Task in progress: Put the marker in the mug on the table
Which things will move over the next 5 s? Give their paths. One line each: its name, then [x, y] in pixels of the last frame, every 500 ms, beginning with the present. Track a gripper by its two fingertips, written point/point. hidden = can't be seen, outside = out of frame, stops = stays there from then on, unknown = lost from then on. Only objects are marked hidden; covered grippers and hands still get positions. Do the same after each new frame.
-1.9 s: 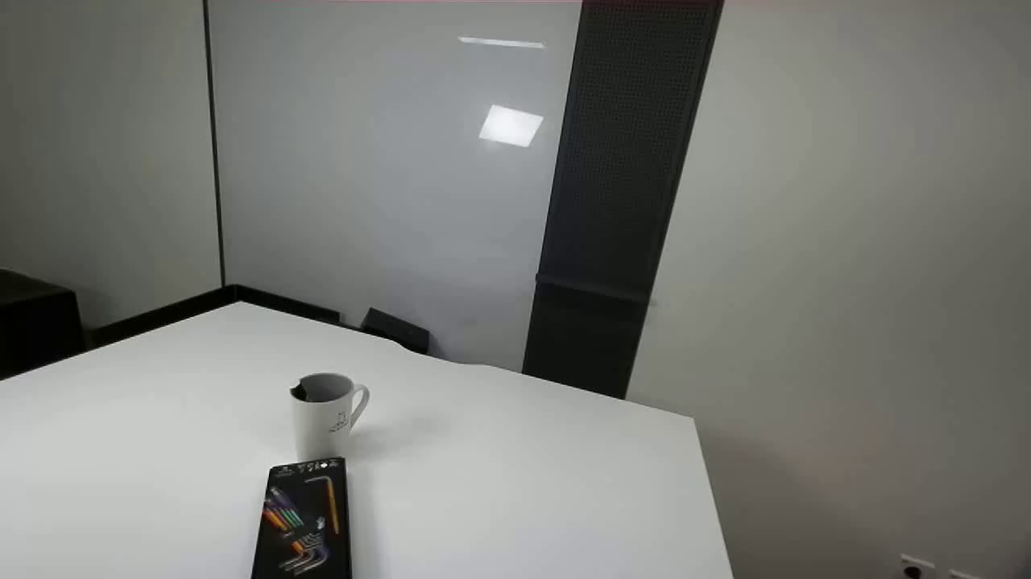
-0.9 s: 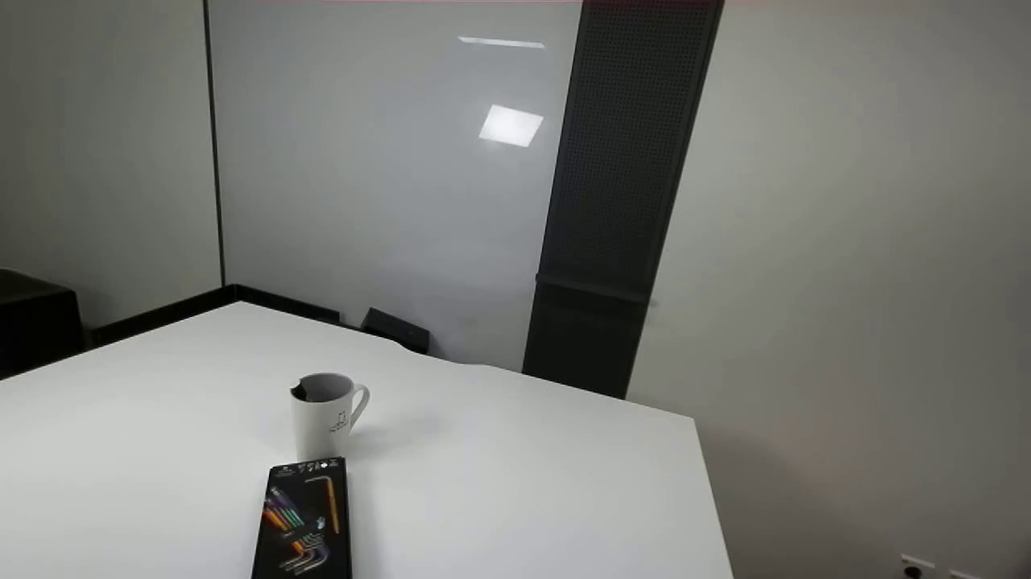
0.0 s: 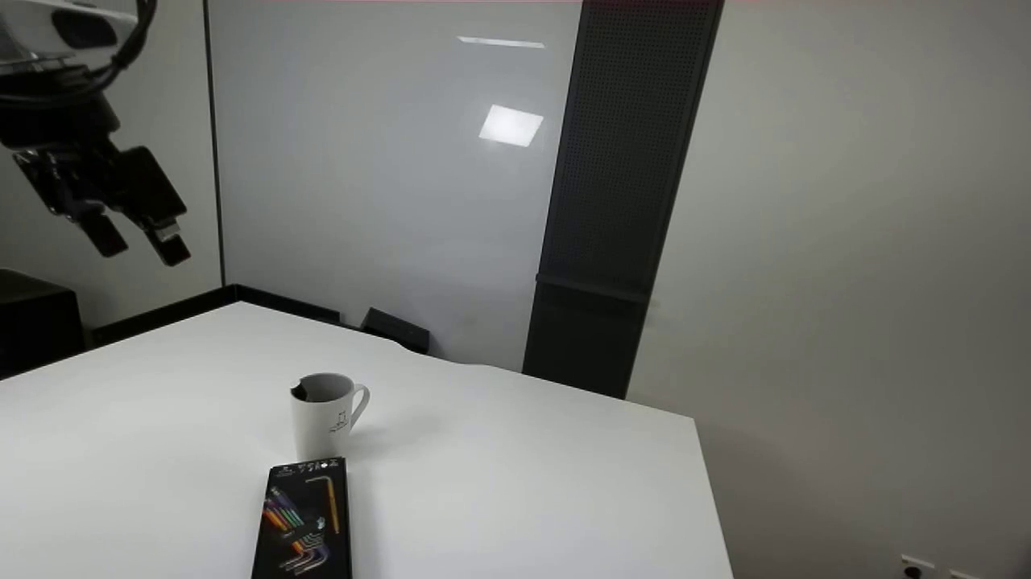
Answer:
gripper: [178, 258]/[119, 249] [231, 288]/[186, 284] [246, 318]/[206, 313] [251, 344]/[214, 337] [257, 339]/[219, 333] [280, 308]/[245, 302] [301, 313]/[267, 306] [297, 346]/[265, 336] [296, 362]/[265, 351] [308, 366]/[279, 353] [312, 375]/[284, 361]

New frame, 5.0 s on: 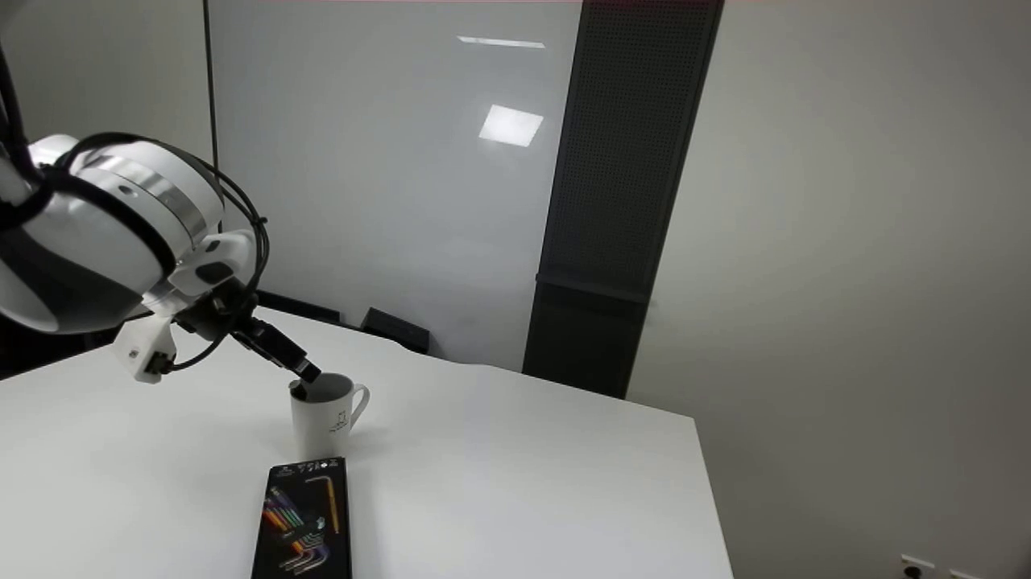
white marker with black ends: [317, 420] [317, 420] [317, 420] [317, 420] [318, 412] [321, 394] [323, 375] [321, 339] [299, 309] [249, 319] [185, 379]
gripper: [312, 375]/[284, 361] [306, 378]/[281, 362] [309, 382]/[284, 366] [307, 389]/[285, 374] [305, 385]/[294, 377] [306, 381]/[299, 375] [319, 342]/[312, 337] [324, 298]/[316, 295] [299, 257]/[291, 255] [252, 263]/[243, 260] [205, 331]/[194, 327]

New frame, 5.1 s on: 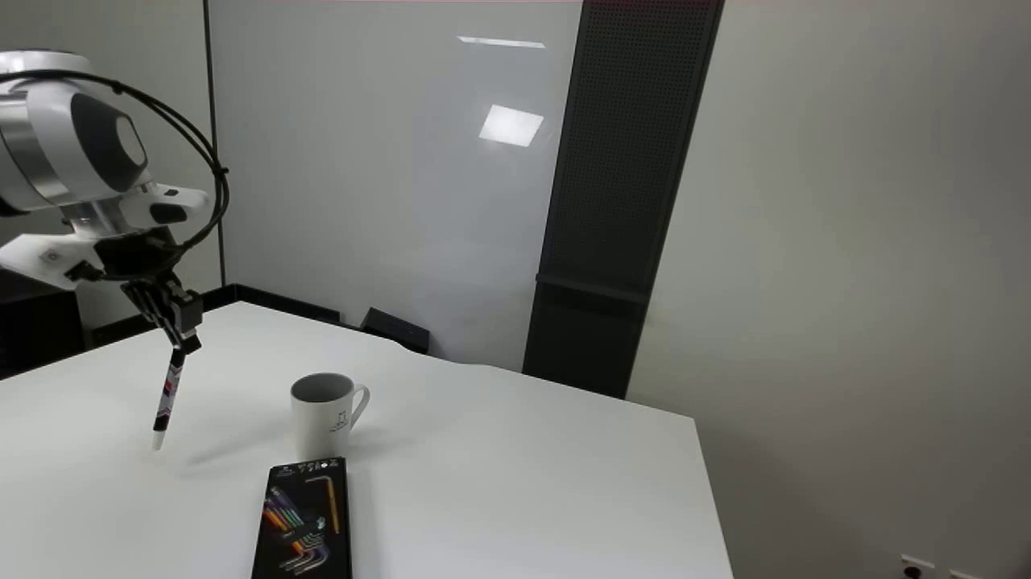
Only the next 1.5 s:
white marker with black ends: [168, 396] [145, 438] [148, 457] [156, 463]
gripper: [194, 347]/[183, 343] [181, 385]/[169, 381] [185, 402]/[173, 398] [196, 396]/[173, 389]

